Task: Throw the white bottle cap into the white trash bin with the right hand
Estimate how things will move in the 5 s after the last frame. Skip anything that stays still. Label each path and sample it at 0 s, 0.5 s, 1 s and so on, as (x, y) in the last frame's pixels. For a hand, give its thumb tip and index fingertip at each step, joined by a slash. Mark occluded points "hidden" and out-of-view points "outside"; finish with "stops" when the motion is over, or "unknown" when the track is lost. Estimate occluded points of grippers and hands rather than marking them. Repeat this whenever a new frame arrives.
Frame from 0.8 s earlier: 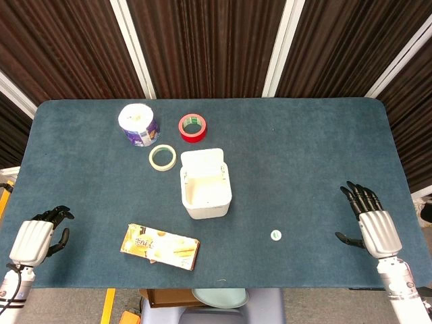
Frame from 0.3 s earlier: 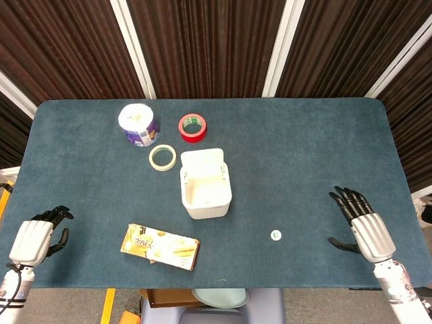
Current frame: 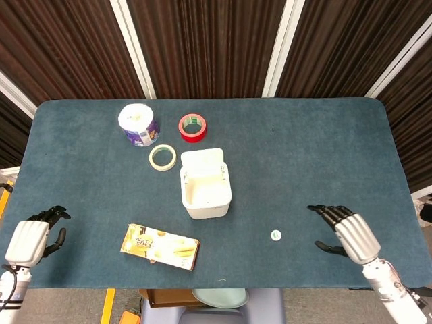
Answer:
white bottle cap: (276, 235) (276, 235) (276, 235) (276, 235) (276, 235) (276, 236) (277, 234) (273, 225) (248, 205) (215, 189) (211, 198)
right robot hand: (315, 242)/(308, 207) (300, 242)/(290, 217) (289, 242)/(280, 223) (285, 243)/(277, 226) (281, 242)/(274, 229) (280, 242)/(274, 230) (280, 240)/(275, 228) (275, 232)/(271, 219) (248, 211)/(246, 198) (218, 196)/(213, 180) (242, 201)/(233, 175)

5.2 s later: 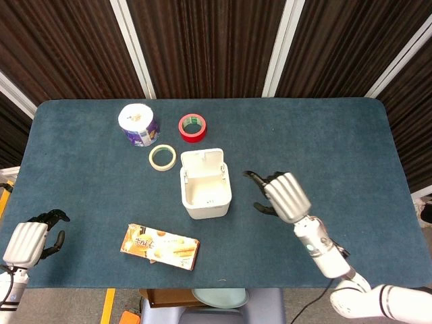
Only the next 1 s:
right robot hand: (254, 204)/(244, 173) (324, 221)/(325, 186) (337, 224)/(342, 180)

